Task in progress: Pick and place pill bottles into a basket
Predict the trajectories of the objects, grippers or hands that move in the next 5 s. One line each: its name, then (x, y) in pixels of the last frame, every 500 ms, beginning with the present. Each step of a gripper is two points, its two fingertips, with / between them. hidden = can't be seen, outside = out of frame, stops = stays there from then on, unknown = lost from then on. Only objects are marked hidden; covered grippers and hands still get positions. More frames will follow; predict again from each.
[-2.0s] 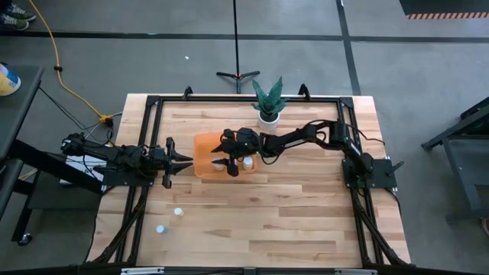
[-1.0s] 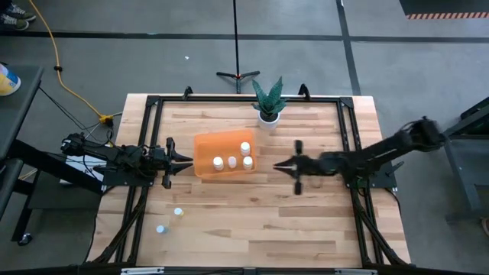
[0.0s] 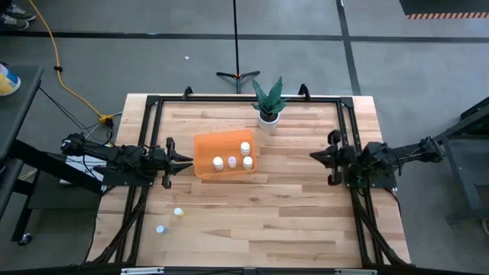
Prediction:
robot's left gripper: (193, 159)/(193, 164) (193, 160)/(192, 166) (190, 154)/(190, 164) (192, 150)/(191, 167) (217, 169)/(215, 183) (192, 179)/(196, 190) (171, 193)/(181, 200) (171, 205)/(181, 212) (176, 203)/(183, 212) (175, 204)/(181, 215) (175, 205)/(181, 215)

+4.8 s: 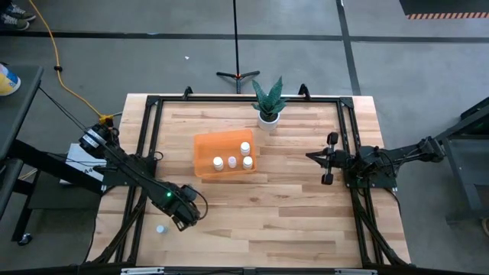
robot's left gripper: (175, 205)/(181, 215) (178, 203)/(183, 213) (176, 204)/(182, 215) (176, 203)/(181, 214) (177, 205)/(180, 212) (179, 203)/(181, 211) (198, 181)/(199, 189) (212, 158)/(212, 166) (207, 157)/(208, 165) (206, 161)/(207, 169) (206, 162)/(207, 170)

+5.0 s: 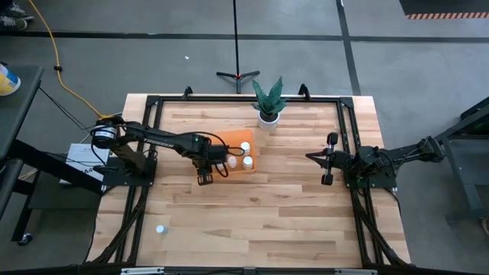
robot's left gripper: (206, 163)/(207, 170) (198, 159)/(201, 171) (176, 194)/(184, 204) (160, 226)/(171, 234) (158, 230)/(170, 236) (157, 225)/(174, 234) (152, 225)/(170, 234) (154, 227)/(170, 235) (157, 227)/(169, 234) (159, 229)/(168, 235) (160, 230)/(167, 236)

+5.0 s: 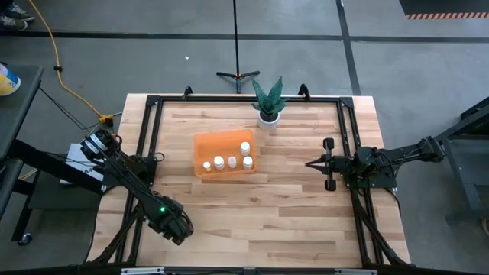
robot's left gripper: (160, 231)/(166, 236) (169, 237)/(175, 241) (193, 221)/(199, 225) (223, 189)/(228, 193) (220, 151)/(224, 156) (208, 142)/(212, 147) (205, 148)/(209, 153) (204, 150)/(208, 155) (196, 144)/(201, 154) (240, 133)/(242, 142) (212, 151)/(213, 156)

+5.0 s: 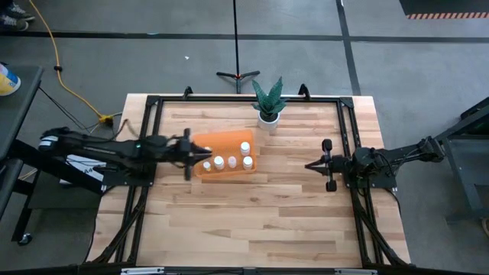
robot's left gripper: (212, 151)/(213, 156) (193, 159)/(193, 160) (191, 160)/(191, 161) (192, 160)/(191, 161) (192, 160)/(192, 162) (192, 165)/(192, 170) stops
robot's right gripper: (305, 167)/(305, 166) (306, 164)/(306, 164) (308, 157)/(308, 157) (308, 151)/(308, 151) stops

